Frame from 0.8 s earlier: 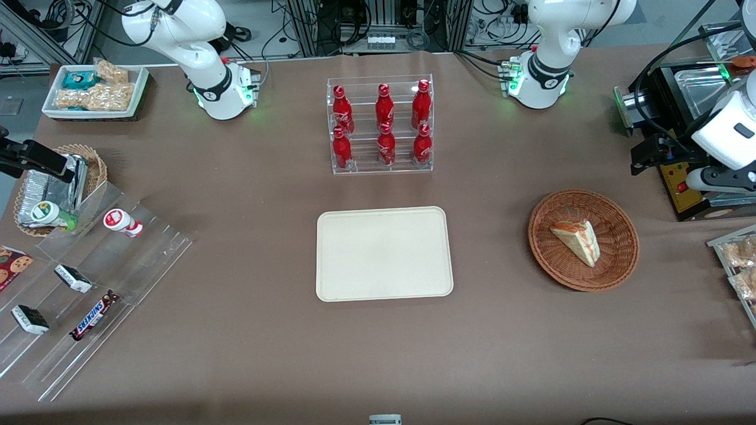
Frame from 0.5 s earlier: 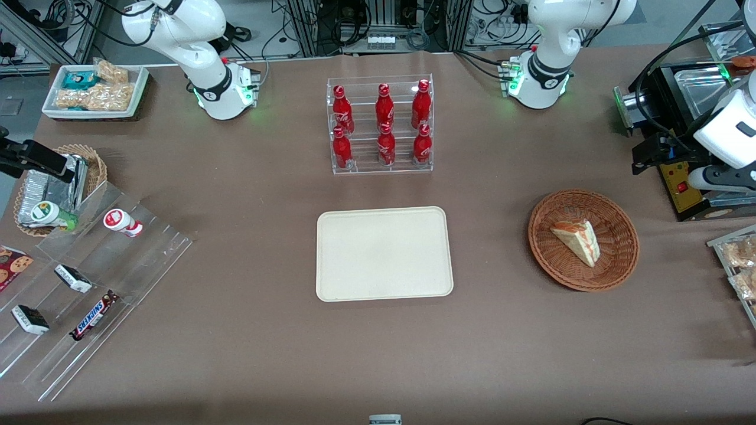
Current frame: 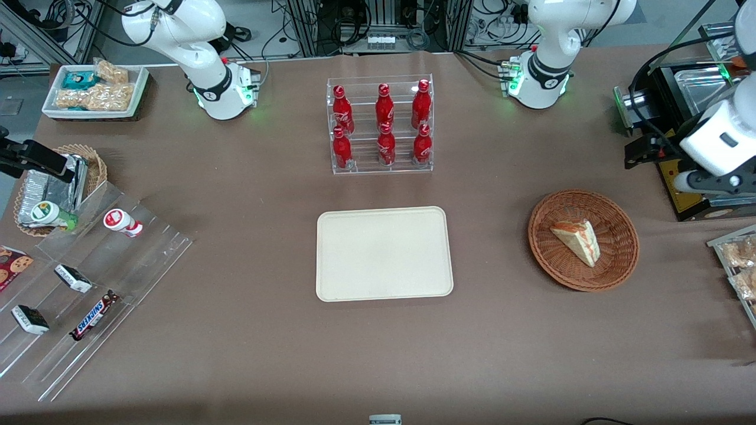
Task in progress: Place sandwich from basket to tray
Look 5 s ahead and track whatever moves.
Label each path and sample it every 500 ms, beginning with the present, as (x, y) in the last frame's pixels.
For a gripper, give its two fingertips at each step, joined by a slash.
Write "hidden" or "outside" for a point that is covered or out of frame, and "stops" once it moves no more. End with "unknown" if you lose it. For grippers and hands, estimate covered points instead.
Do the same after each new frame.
wedge sandwich: (578, 241) (578, 241) (578, 241) (578, 241) (578, 241) (555, 244) (521, 248) (455, 259) (399, 264) (386, 260) (383, 256)
gripper: (627, 164)/(676, 167) (611, 186)/(653, 186) (600, 211)/(636, 204) (585, 238)/(607, 214) (576, 245)/(594, 221) (575, 240)/(583, 229) (553, 242)/(557, 239) (445, 243)/(450, 241) (392, 248)/(397, 247) (383, 243)/(390, 242) (380, 244)/(411, 241)

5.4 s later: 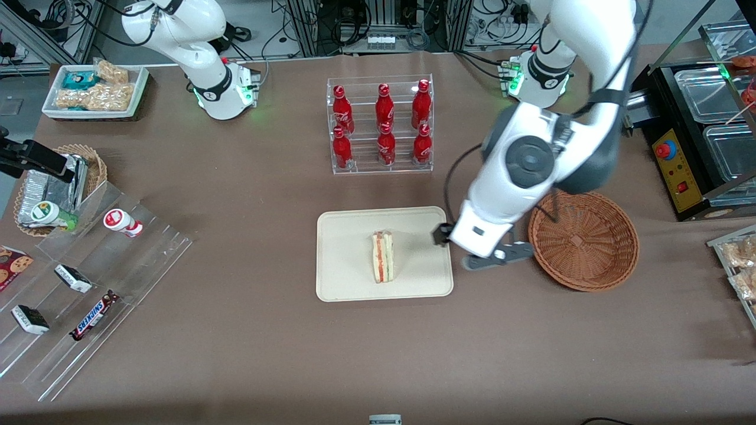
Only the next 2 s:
gripper: (445, 244)/(482, 235) (529, 248)/(568, 242) (594, 218)/(638, 217) (625, 185)/(672, 188) (638, 183)/(689, 187)

